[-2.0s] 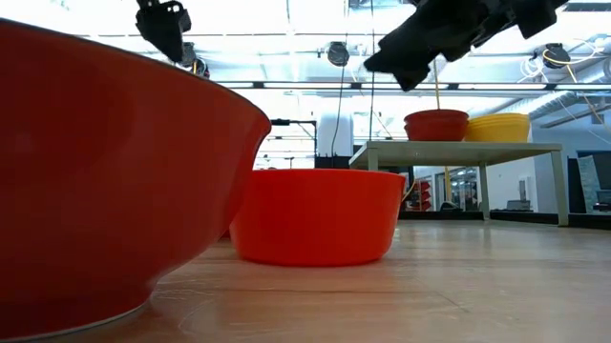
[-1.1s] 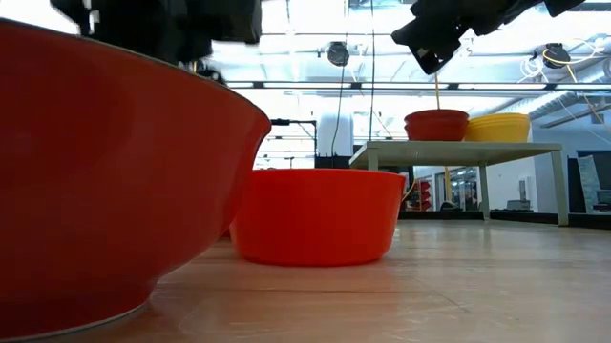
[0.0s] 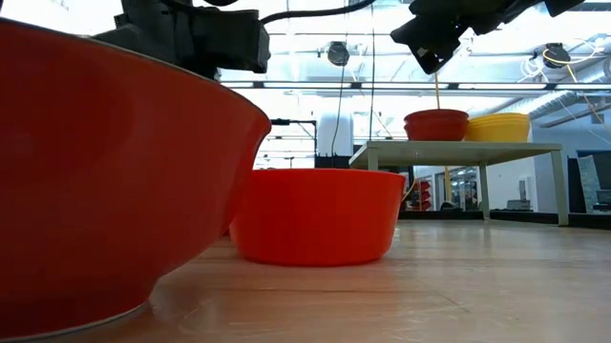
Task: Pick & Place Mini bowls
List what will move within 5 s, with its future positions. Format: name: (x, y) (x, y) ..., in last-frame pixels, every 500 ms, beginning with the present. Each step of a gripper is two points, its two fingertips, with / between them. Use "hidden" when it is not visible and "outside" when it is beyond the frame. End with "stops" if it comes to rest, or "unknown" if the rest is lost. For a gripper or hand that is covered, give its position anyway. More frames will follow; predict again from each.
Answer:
dark red mini bowl: (199, 208) (264, 193) (314, 180) hidden (348, 193) hidden hidden hidden hidden hidden (381, 153)
robot's left gripper: (207, 187)/(201, 188) (252, 175)/(252, 175) (319, 146)/(318, 146) (326, 147)/(326, 147) (354, 157)/(354, 157) (353, 159)/(353, 160) (322, 88)/(321, 80) (256, 20)/outside (251, 9)/outside (241, 17)/outside (230, 22)/(226, 3)
robot's right gripper: (410, 11)/(395, 34) (410, 11)/(396, 34) (413, 17)/(399, 39) (416, 23)/(401, 45) (421, 30)/(406, 51) (421, 39)/(407, 58) (425, 109)/(413, 118) (406, 164)/(388, 158) (381, 204)/(366, 193) (376, 217)/(373, 215) (370, 119)/(370, 119)

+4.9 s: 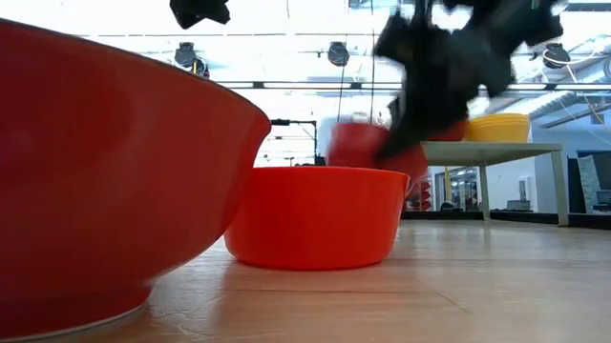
dark red mini bowl: (376, 157) (399, 135) (422, 113) (437, 103) (436, 110) (436, 113) stops
robot's left gripper: (232, 21)/(228, 2) (231, 22)/(226, 3) (236, 27)/(231, 10) (239, 30)/(234, 15) (238, 30)/(233, 15) (238, 31)/(233, 15) (236, 30)/(232, 14) (237, 33)/(234, 17) (229, 76)/(228, 55) (278, 143)/(290, 127) (279, 206)/(288, 205)
robot's right gripper: (372, 159)/(372, 159) (394, 52)/(394, 52) (421, 78)/(421, 78) (421, 106)/(421, 106) (422, 111)/(424, 109) (421, 107)/(425, 104) (407, 60)/(411, 66) (394, 56)/(390, 67) outside/(400, 4) outside outside

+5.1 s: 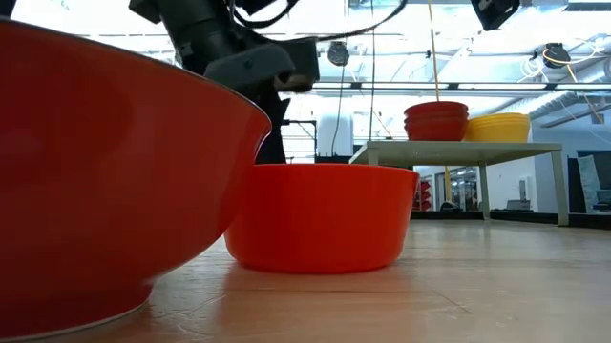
bright red plastic mini bowl: (319, 218) (319, 218) (319, 218) (327, 167) (341, 81) (340, 80) (367, 91) (375, 109) (379, 120) (373, 151) (367, 182)
large red ceramic bowl: (110, 171) (110, 171) (110, 171) (99, 171) (81, 171) stops
robot's left gripper: (282, 200)/(291, 198) (288, 176)/(293, 165) (285, 204)/(290, 201) (298, 205)/(299, 205) (337, 105)/(337, 105) (319, 84)/(319, 84) (348, 102)/(348, 102) (356, 117)/(356, 117) (360, 126)/(360, 126) (331, 107)/(332, 107) (370, 168)/(370, 168)
robot's right gripper: outside outside outside outside outside outside outside outside/(503, 1) outside/(504, 2) outside/(488, 6) outside/(486, 9)

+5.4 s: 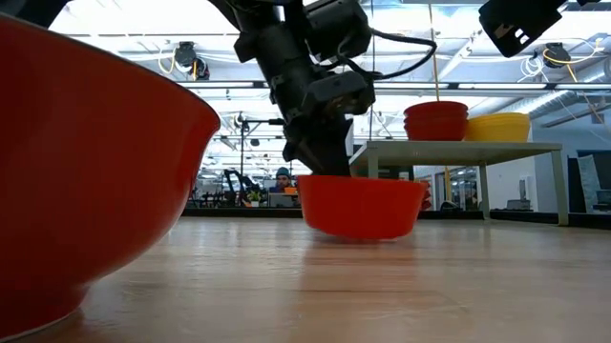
bright red plastic mini bowl: (362, 207) (364, 212) (363, 214) (354, 213) (350, 212) (367, 187) (363, 84) (387, 93) (388, 118) (386, 130) (385, 131)
robot's left gripper: (349, 193)/(350, 193) (333, 143)/(341, 121) outside outside outside outside outside outside outside outside outside
robot's right gripper: outside/(486, 8) (471, 33)/(455, 54) (449, 133)/(427, 133) (416, 203)/(395, 198) (381, 194)/(373, 193) (374, 189)/(374, 189) (363, 41)/(363, 41) (373, 78)/(373, 78) (369, 116)/(369, 116) (366, 118)/(370, 118) (351, 57)/(355, 64)

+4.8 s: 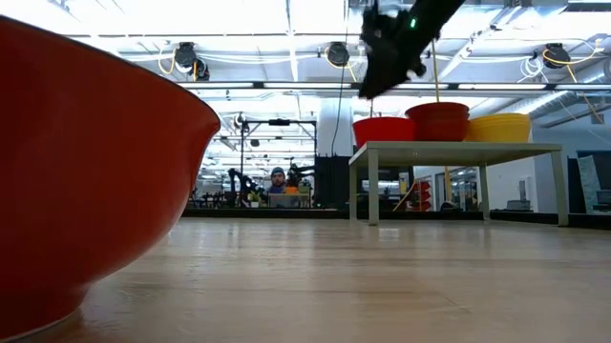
bright red plastic mini bowl: hidden hidden hidden hidden hidden hidden (163, 175) (257, 165) (310, 194) (317, 212) (319, 212)
robot's left gripper: outside outside (164, 30)/outside (40, 154)/(31, 141) (18, 206)/(13, 197) (42, 223)/(42, 220) (163, 191)/(164, 191) (257, 184)/(257, 184) (305, 203)/(305, 203) (305, 207)/(307, 206) (286, 145)/(292, 127)
robot's right gripper: (362, 95)/(369, 96) outside outside/(366, 6) outside outside/(370, 4) outside/(370, 4) outside/(370, 4) (387, 29)/(370, 51) (409, 91)/(399, 98) (411, 96)/(400, 102) (411, 110)/(399, 113)

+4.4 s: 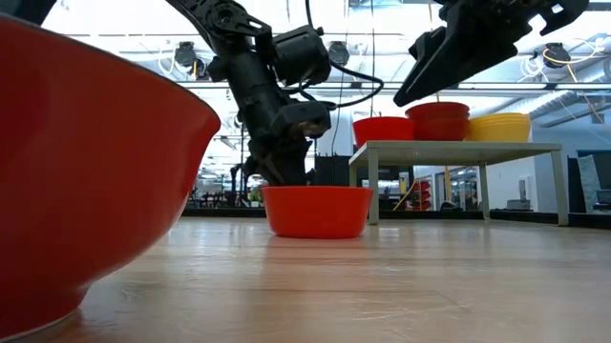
bright red plastic mini bowl: (317, 212) (319, 212) (320, 212) (324, 200) (337, 137) (350, 73) (368, 40) (383, 94) (385, 108) (385, 113) (383, 121)
robot's left gripper: (305, 208)/(307, 207) (298, 168)/(305, 156) (239, 51)/(242, 20) outside outside outside outside outside outside outside outside
robot's right gripper: (410, 96)/(400, 101) (411, 99)/(400, 105) (386, 159)/(373, 154) (351, 212)/(341, 203) (351, 217)/(346, 213) (334, 97)/(334, 97) (352, 22)/(352, 22) (364, 91)/(364, 91) (367, 102)/(367, 102) (367, 104)/(371, 104) (367, 100)/(373, 100)

